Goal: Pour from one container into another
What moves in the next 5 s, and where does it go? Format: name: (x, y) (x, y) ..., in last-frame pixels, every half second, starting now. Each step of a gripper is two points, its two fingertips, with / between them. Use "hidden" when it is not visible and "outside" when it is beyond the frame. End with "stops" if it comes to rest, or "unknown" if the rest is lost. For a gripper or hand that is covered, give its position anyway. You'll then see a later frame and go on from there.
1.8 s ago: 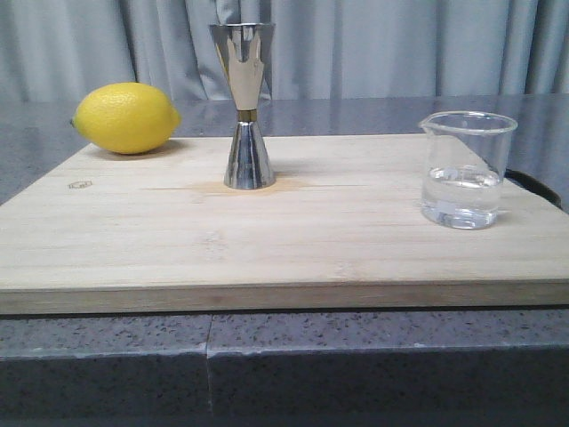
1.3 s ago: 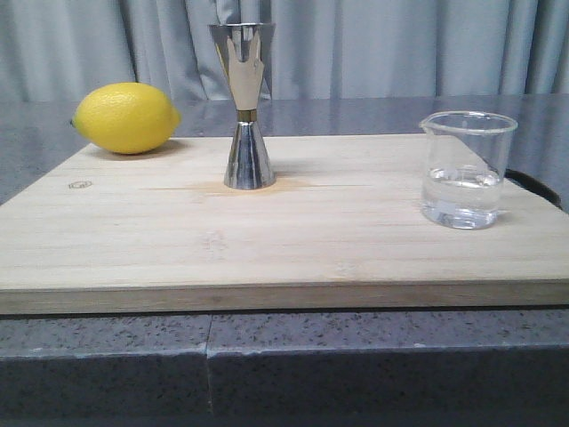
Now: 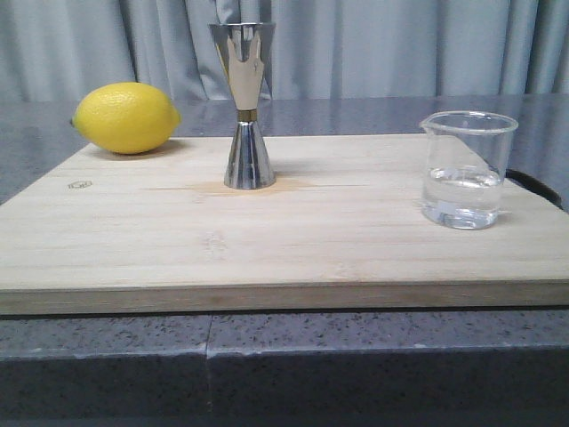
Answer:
robot's left gripper: outside outside outside outside outside outside outside (18, 40)/(50, 34) (154, 111)/(168, 108) (249, 125)/(268, 132) (279, 100)/(297, 106)

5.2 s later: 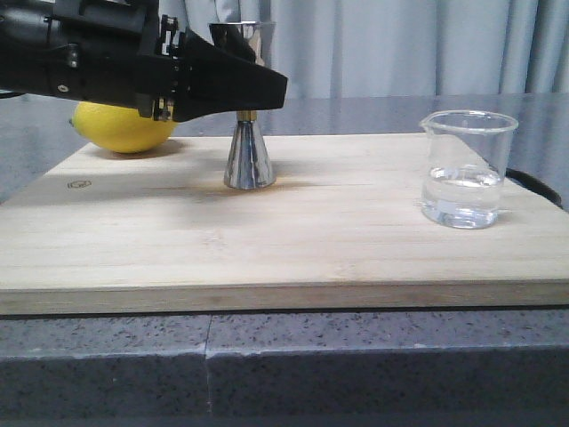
steel double-cone jigger: (245, 106) (248, 99) (252, 84) stops
small clear glass beaker: (465, 169) (465, 169) (465, 169) (465, 169) (465, 169) (465, 169) (465, 169) (465, 169) (463, 156) (451, 90) (404, 0)
robot's left gripper: (286, 93)/(298, 96) (292, 78)/(301, 80) (295, 63)/(304, 61) stops
robot's right gripper: outside outside outside outside outside (476, 34)/(543, 18) (457, 117)/(533, 94) (421, 184)/(495, 160) (429, 181)/(479, 165) (424, 119)/(470, 109) outside

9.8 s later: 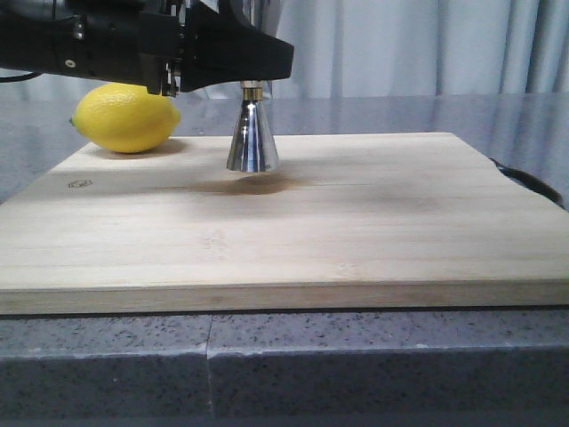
small clear glass beaker: hidden hidden hidden hidden (454, 85) (441, 109) (433, 128) stops
robot's right gripper: outside outside outside outside (455, 59)/(497, 48) (416, 128)/(453, 116) (411, 140)/(447, 127) (410, 155)/(455, 139) (488, 169)/(556, 152) outside outside

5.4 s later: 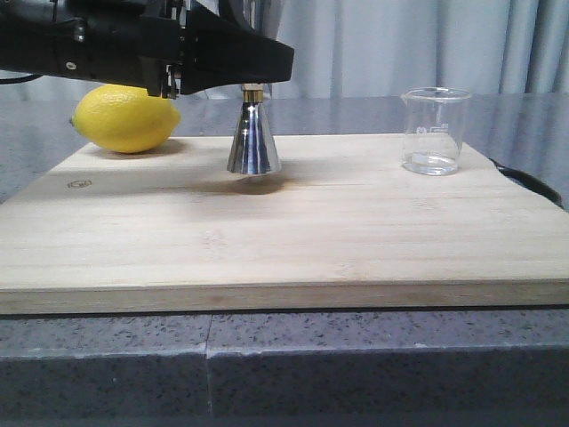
steel double-cone jigger: (252, 87) (254, 104) stops
robot's left gripper: (296, 68)/(304, 66) (298, 87)/(305, 89) (297, 86)/(306, 90) (278, 89)/(296, 94) (179, 35)/(193, 40) outside outside stops

